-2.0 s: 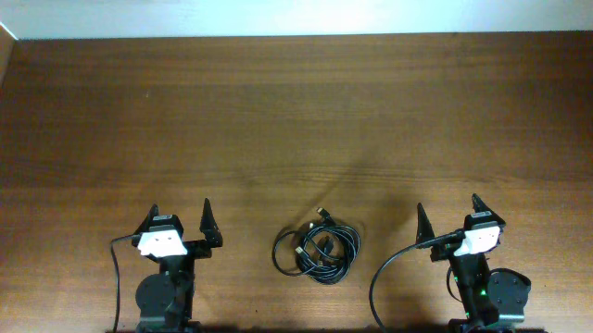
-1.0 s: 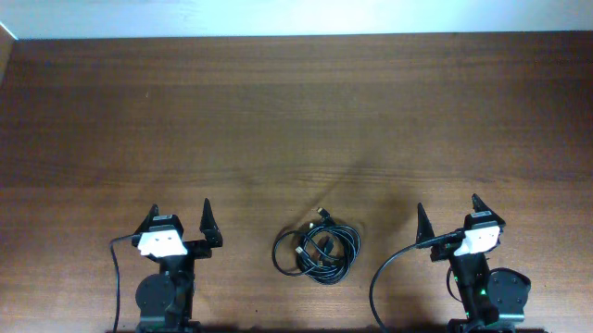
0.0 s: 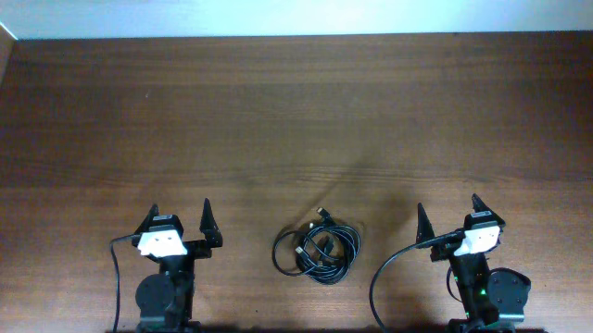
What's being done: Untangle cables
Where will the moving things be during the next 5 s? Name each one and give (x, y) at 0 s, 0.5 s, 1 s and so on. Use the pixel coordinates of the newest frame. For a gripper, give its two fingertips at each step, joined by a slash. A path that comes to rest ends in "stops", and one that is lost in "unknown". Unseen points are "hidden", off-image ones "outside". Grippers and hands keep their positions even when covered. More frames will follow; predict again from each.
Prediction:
tangled black cable bundle: (322, 251) (322, 251) (322, 251) (322, 251) (322, 251) (322, 252) (322, 253) (322, 254) (328, 232) (335, 204) (343, 178)
robot's left gripper: (158, 204)/(206, 198) (155, 201)/(204, 196) (139, 194)/(200, 198) (167, 150)/(222, 181) (278, 174)/(295, 219) (308, 194)/(321, 234) (307, 200)/(321, 240) (302, 209)/(316, 248) (310, 228)/(311, 230) (325, 201)/(327, 203) (308, 165)/(311, 166)

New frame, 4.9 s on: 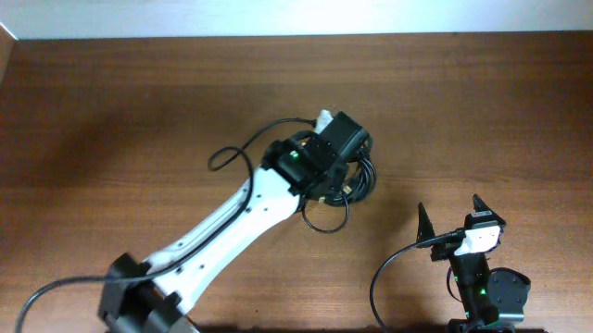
tangled black cable bundle: (341, 181) (351, 163) (359, 165) (372, 179) (381, 162) (322, 154) (312, 169) (342, 204) (363, 218) (380, 228) (388, 229)
robot's left gripper: (316, 168)/(319, 169) (313, 155)/(316, 154) (327, 173)/(330, 172) (340, 186)/(343, 186) (348, 169)/(351, 169) (289, 163)/(292, 162) (264, 167)/(267, 168) (332, 195)/(334, 198) (333, 181)/(335, 184) (352, 200)/(353, 203) (371, 232)/(372, 235)
robot's right gripper: (421, 204)/(471, 196) (422, 202)/(472, 193) (433, 243)/(480, 232) (390, 228)/(413, 225) (398, 220)/(399, 220) (401, 228)/(401, 228) (389, 231)/(413, 226) (395, 229)/(418, 202) (394, 233)/(417, 204) (396, 226)/(419, 197) (407, 207)/(440, 185)

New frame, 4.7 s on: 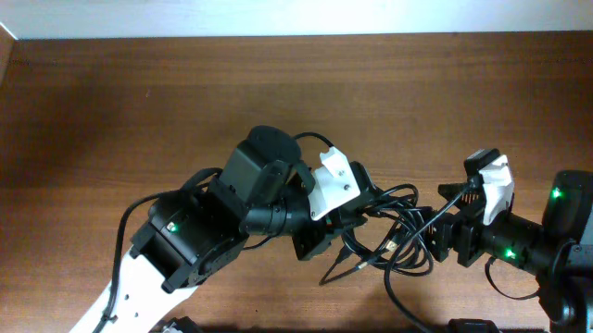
tangled black cable bundle: (387, 231) (388, 228) (386, 223) (380, 225) (384, 236) (382, 237) (384, 246) (388, 256) (387, 260) (380, 248) (363, 194)
robot's left gripper: (362, 215)/(363, 218) (373, 232)/(374, 235) (357, 206)/(358, 209) (354, 224)/(355, 227) (360, 211)/(360, 215) (354, 208)/(354, 212) (354, 202)/(355, 205) (365, 242)/(364, 246) (362, 260)/(361, 264) (357, 232)/(358, 236) (339, 183)/(341, 186)
robot's right gripper: (405, 211)/(436, 190) (413, 201)/(449, 186) (411, 213)/(445, 200) (424, 206)/(466, 184) (414, 234)/(450, 204) (408, 240)/(441, 207) (404, 246)/(434, 210) (414, 216)/(450, 183) (484, 172)/(542, 168) (469, 201)/(528, 198) (414, 227)/(458, 201)

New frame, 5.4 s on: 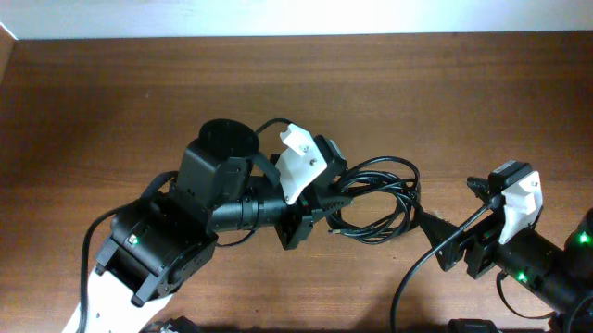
tangled black cable bundle: (375, 200) (369, 197) (363, 195) (357, 192) (364, 191) (371, 189) (370, 186) (357, 171) (347, 158) (346, 155) (375, 178)
robot's left gripper: (348, 194)/(350, 197) (352, 190)/(353, 194) (366, 226)/(367, 229) (335, 187)/(337, 190) (325, 180)/(327, 182) (346, 183)/(348, 185) (343, 176)/(345, 178) (327, 160)/(329, 160) (311, 152)/(314, 151) (313, 155)/(315, 154) (350, 180)/(352, 181)
robot's right gripper: (418, 211)/(465, 181) (417, 212)/(466, 179) (426, 187)/(479, 163) (429, 199)/(481, 189) (392, 227)/(418, 187) (398, 216)/(406, 200) (401, 216)/(401, 216) (400, 218)/(400, 217) (411, 194)/(411, 194) (403, 197)/(428, 188) (406, 190)/(434, 189)

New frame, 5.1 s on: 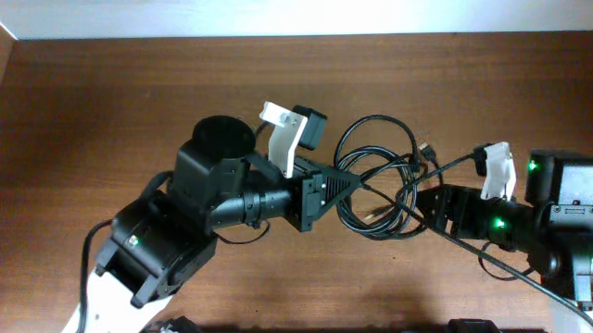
tangled black cable bundle: (383, 183) (383, 185) (384, 187) (402, 197) (431, 195) (449, 174) (457, 162) (447, 168) (441, 177) (429, 177) (407, 168)
robot's left gripper: (353, 179)/(356, 180) (336, 173)/(339, 175) (347, 174)/(349, 175) (373, 192)/(375, 194) (390, 187)/(407, 207) (365, 192)/(404, 222) (382, 188)/(419, 211) (380, 166)/(409, 180) (389, 158)/(407, 168) (397, 163)/(398, 163) (386, 155)/(387, 156)
robot's right gripper: (414, 197)/(445, 200) (422, 195)/(455, 194) (409, 231)/(439, 206) (407, 235)/(436, 204) (422, 218)/(423, 217) (448, 187)/(448, 187) (454, 174)/(454, 174) (443, 184)/(443, 184) (436, 193)/(436, 193) (426, 202)/(438, 192) (420, 209)/(444, 198)

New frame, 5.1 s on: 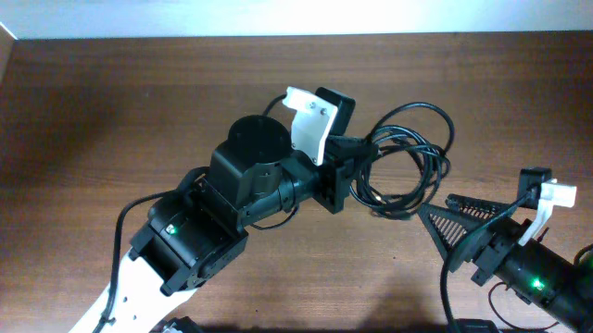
tangled black cable bundle: (403, 166) (414, 183) (416, 182) (404, 171) (425, 190) (448, 185) (456, 179) (458, 181) (457, 186) (443, 188) (428, 186)
robot's left gripper: (374, 148)/(375, 149) (385, 161)/(386, 162) (388, 162)/(389, 163) (363, 155)/(365, 156) (401, 173)/(402, 174) (375, 173)/(419, 211) (402, 204)/(436, 239) (414, 204)/(435, 225) (424, 213)/(424, 213) (397, 212)/(397, 212) (263, 168)/(281, 177)
robot's right gripper: (421, 207)/(445, 199) (417, 213)/(435, 195) (413, 222)/(431, 200) (416, 214)/(441, 199) (417, 213)/(434, 201) (434, 198)/(434, 198) (443, 190)/(443, 190) (439, 193)/(440, 193) (437, 195)/(437, 195) (433, 200)/(433, 200) (434, 200)/(434, 200)

